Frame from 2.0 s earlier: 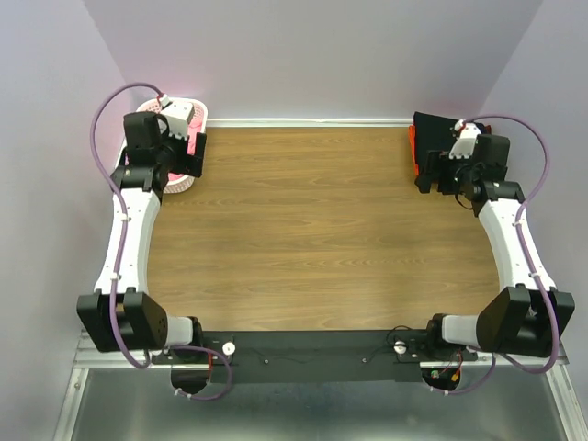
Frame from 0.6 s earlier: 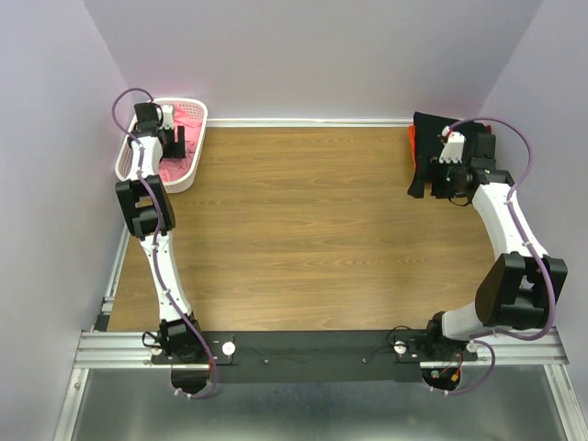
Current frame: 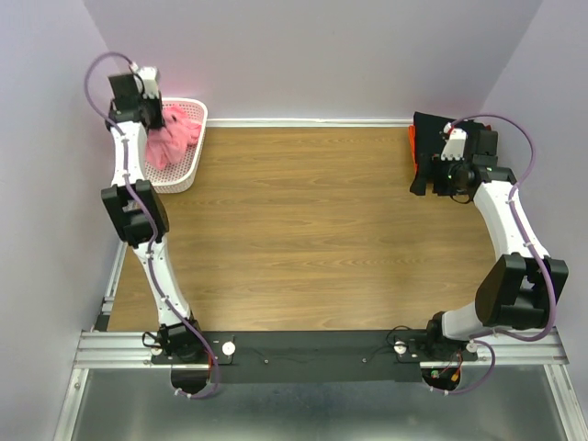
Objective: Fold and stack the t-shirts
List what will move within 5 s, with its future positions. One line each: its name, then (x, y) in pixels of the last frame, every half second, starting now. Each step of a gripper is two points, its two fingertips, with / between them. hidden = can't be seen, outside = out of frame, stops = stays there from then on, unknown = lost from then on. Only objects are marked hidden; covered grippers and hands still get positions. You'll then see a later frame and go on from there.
pink t-shirt: (169, 136) (190, 76) (279, 166) (316, 205) (316, 205) (316, 205) (314, 205) (311, 207) (298, 208) (294, 212) (294, 212)
robot's left gripper: (160, 121)/(160, 121) (180, 18)/(180, 18) (236, 75)/(261, 102) (236, 189)/(252, 209) (258, 212)/(268, 231) (287, 209)/(295, 230) (329, 230)/(331, 246) (318, 226)/(318, 226) (255, 220)/(255, 220) (242, 206)/(251, 221) (277, 245)/(280, 262)
robot's right gripper: (412, 189)/(439, 189) (412, 189)/(439, 188) (410, 188)/(436, 187) (397, 193)/(421, 191) (390, 220)/(407, 217) (388, 219)/(403, 217) (394, 217)/(394, 217) (388, 192)/(388, 192) (304, 208)/(304, 208) (325, 217)/(336, 209) (343, 234)/(353, 230)

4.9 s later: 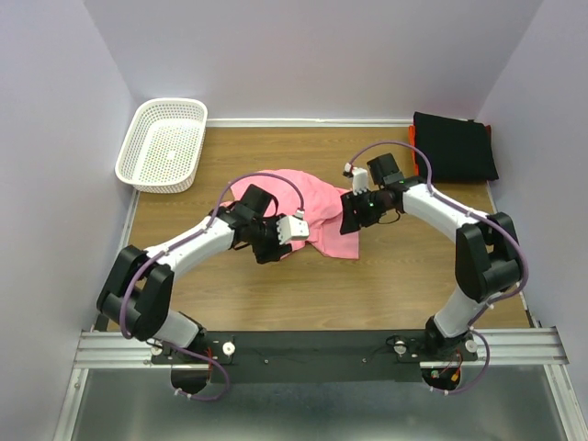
pink t-shirt: (294, 212) (294, 212) (295, 211) (296, 210) (294, 213) (292, 217) (291, 211) (287, 205) (285, 204) (288, 201) (288, 199)
robot's left gripper: (276, 242)/(279, 259) (282, 250)/(283, 261) (290, 252)/(290, 252) (293, 228)/(293, 228) (289, 260)/(290, 262) (298, 271)/(298, 271) (275, 176)/(275, 176) (249, 142)/(249, 142) (246, 138)/(246, 138) (241, 136)/(241, 136) (242, 140)/(242, 140)
robot's right gripper: (341, 232)/(351, 228) (346, 233)/(357, 229) (350, 235)/(361, 231) (348, 232)/(360, 227) (347, 232)/(359, 227) (347, 233)/(358, 229) (351, 236)/(365, 231) (351, 241)/(364, 236) (342, 253)/(353, 246) (369, 230)/(379, 224) (370, 222)/(382, 217)

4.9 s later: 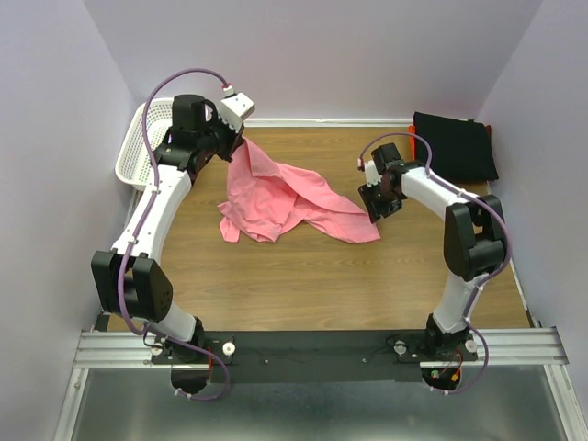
pink t-shirt: (288, 199) (288, 200) (288, 201) (288, 184) (299, 144) (319, 119) (335, 187) (334, 276) (322, 278) (314, 270) (312, 265)
robot's left gripper: (242, 140)/(242, 140) (242, 142)/(242, 142) (243, 144)/(243, 144) (218, 108)/(218, 108) (181, 52)/(181, 52) (137, 66)/(137, 66) (55, 165)/(55, 165) (173, 182)/(173, 182) (208, 208)/(208, 208) (209, 183)/(209, 183) (211, 172)/(211, 172)
robot's right gripper: (372, 222)/(383, 217) (369, 236)/(381, 232) (371, 237)/(371, 237) (396, 182)/(396, 182) (433, 84)/(433, 84) (500, 46)/(500, 46) outside (450, 140)/(450, 140) (395, 180)/(395, 180) (385, 169)/(385, 169) (383, 165)/(383, 165)

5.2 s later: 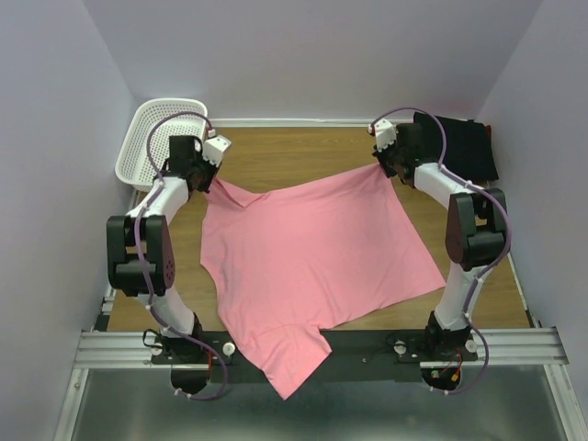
pink t-shirt: (311, 263) (312, 264) (318, 273) (318, 276) (318, 278) (318, 278) (318, 278) (319, 277) (320, 276) (317, 273) (307, 260)
robot's left gripper: (209, 179)/(209, 179) (226, 204)/(226, 204) (239, 236)/(239, 236) (244, 251)/(244, 251) (245, 251)/(247, 259) (232, 232)/(236, 240) (225, 238)/(226, 239) (226, 197)/(226, 198) (216, 220)/(222, 227) (213, 246)/(216, 249) (213, 208)/(213, 208)
robot's right gripper: (384, 164)/(384, 164) (391, 160)/(391, 160) (399, 169)/(399, 169) (403, 179)/(403, 179) (401, 190)/(408, 181) (399, 179)/(406, 170) (380, 206)/(384, 201) (382, 201)/(387, 197) (382, 202)/(388, 196) stops

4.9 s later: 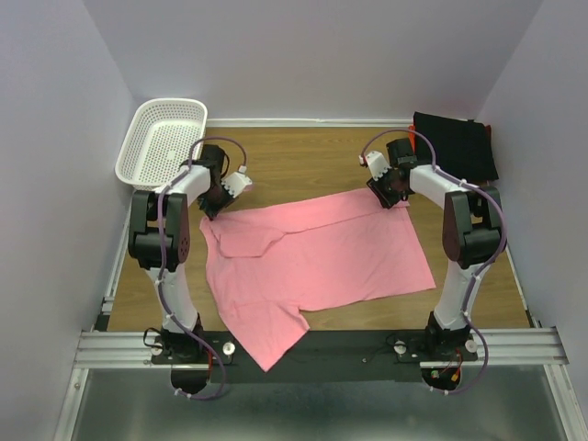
pink t-shirt: (309, 262) (302, 252) stops
robot's left gripper: (212, 219)/(212, 219) (217, 175)/(223, 182) (217, 203)/(226, 210) (213, 206)/(222, 212) (213, 207)/(221, 212) (217, 217)/(225, 221) (221, 218)/(221, 218) (213, 209)/(213, 209) (207, 214)/(207, 214) (208, 226)/(211, 227) (217, 209)/(221, 212)
robot's right gripper: (383, 206)/(390, 200) (381, 209)/(397, 196) (389, 210)/(399, 199) (393, 215)/(399, 206) (396, 213)/(399, 209) (398, 210)/(398, 210) (398, 210)/(398, 210) (400, 204)/(400, 204) (402, 206)/(402, 206) (397, 221)/(403, 213) (379, 207)/(385, 200)

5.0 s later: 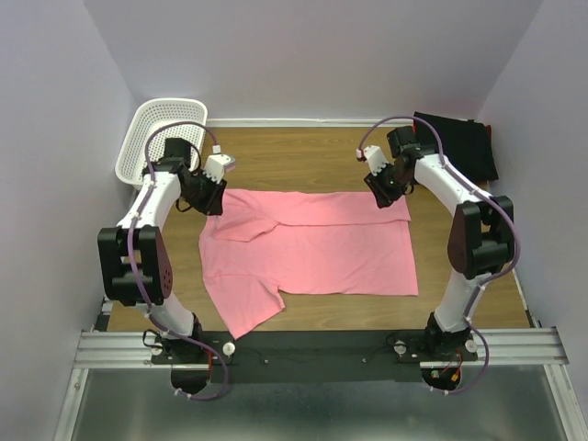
pink t-shirt: (300, 250) (300, 250) (300, 227) (300, 222) (300, 221) (300, 221) (300, 221) (300, 221) (300, 224) (305, 220) (307, 209)
robot's left gripper: (217, 209)/(221, 212) (222, 207)/(227, 210) (226, 187)/(227, 188) (209, 164)/(223, 179) (209, 238)/(216, 253) (208, 239)/(215, 254) (213, 255)/(217, 268) (222, 259)/(223, 265) (217, 261)/(217, 261) (213, 239)/(213, 239) (212, 208)/(212, 208)
robot's right gripper: (379, 207)/(385, 200) (373, 209)/(378, 205) (370, 187)/(377, 183) (379, 185)/(399, 167) (399, 260)/(407, 247) (402, 263)/(407, 253) (406, 259)/(406, 259) (407, 258)/(407, 258) (411, 259)/(411, 259) (419, 249)/(419, 249) (416, 216)/(416, 216)

